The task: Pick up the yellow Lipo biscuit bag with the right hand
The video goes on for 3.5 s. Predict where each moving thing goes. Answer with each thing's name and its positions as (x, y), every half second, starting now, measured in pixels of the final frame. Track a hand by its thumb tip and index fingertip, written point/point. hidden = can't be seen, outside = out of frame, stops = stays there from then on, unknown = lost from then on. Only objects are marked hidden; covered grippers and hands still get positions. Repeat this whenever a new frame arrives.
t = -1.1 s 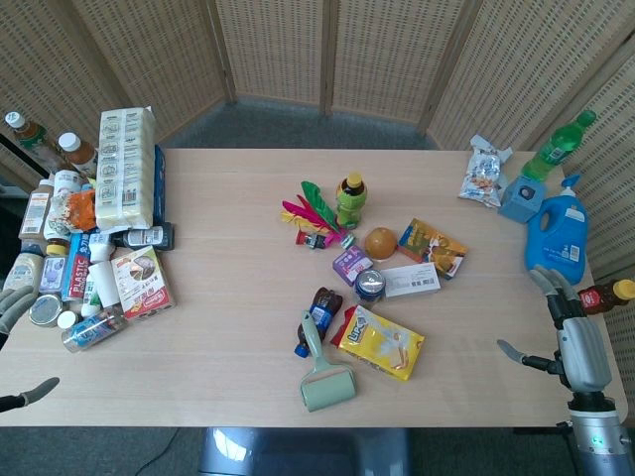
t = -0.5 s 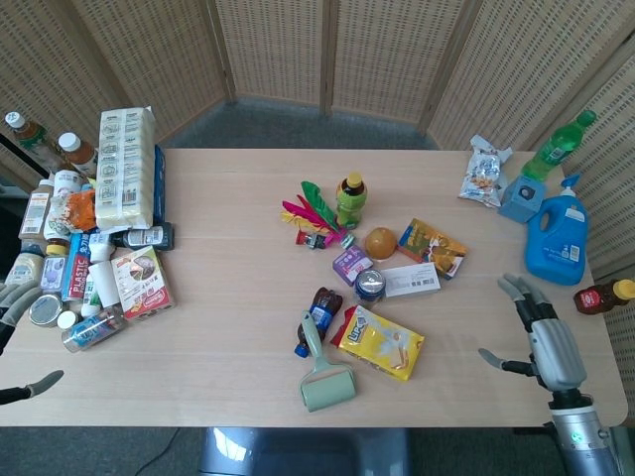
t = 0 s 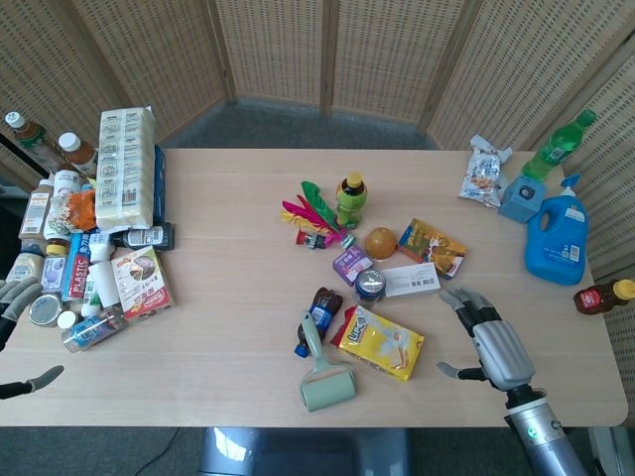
yellow Lipo biscuit bag: (379, 342) (379, 342) (379, 342) (379, 342) (379, 343) (386, 338) (408, 300) (393, 280)
right robot hand: (438, 364)/(440, 294) (409, 376)/(404, 310) (393, 378)/(387, 314) (386, 375)/(381, 312) (380, 369)/(379, 313) (382, 357)/(386, 315) (404, 322)/(413, 276) (386, 306)/(398, 257)

